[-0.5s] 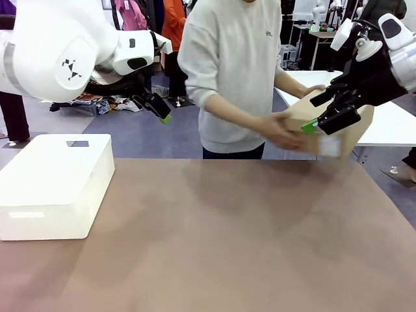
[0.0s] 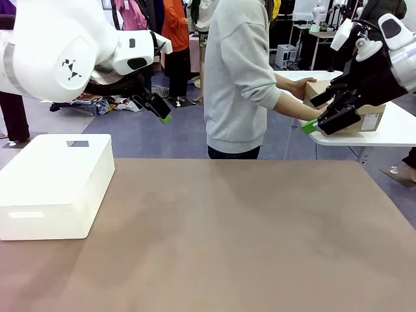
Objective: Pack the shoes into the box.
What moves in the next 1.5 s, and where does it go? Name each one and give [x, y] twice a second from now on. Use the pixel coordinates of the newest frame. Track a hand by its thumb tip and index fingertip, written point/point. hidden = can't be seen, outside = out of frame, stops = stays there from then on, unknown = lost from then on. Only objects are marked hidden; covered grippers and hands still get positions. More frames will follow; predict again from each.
hand on the left: [328, 107]/[338, 116] [326, 108]/[334, 115] [240, 147]/[237, 157] [234, 158]/[228, 170]
hand on the right: [305, 85]/[317, 80] [302, 80]/[302, 84] outside outside

